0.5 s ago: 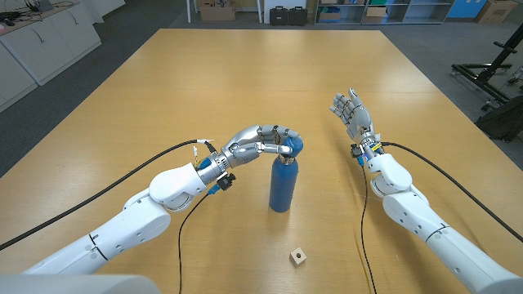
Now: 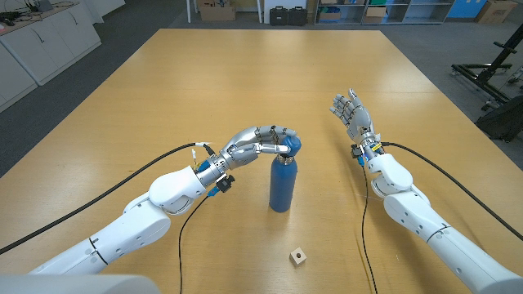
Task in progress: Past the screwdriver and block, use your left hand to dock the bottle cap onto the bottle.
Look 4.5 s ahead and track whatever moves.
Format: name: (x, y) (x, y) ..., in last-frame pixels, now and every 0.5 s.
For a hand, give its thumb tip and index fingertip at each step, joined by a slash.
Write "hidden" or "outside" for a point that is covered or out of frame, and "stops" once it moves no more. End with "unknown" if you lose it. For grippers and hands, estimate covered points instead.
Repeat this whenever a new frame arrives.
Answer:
left robot hand: (289, 149)/(297, 134) (287, 150)/(296, 134) (285, 151)/(295, 134) (282, 150)/(295, 133) (279, 146)/(294, 128) (276, 142)/(290, 124) (270, 134)/(281, 118) (262, 127)/(271, 112) (243, 122)/(254, 106) (224, 117)/(236, 101)

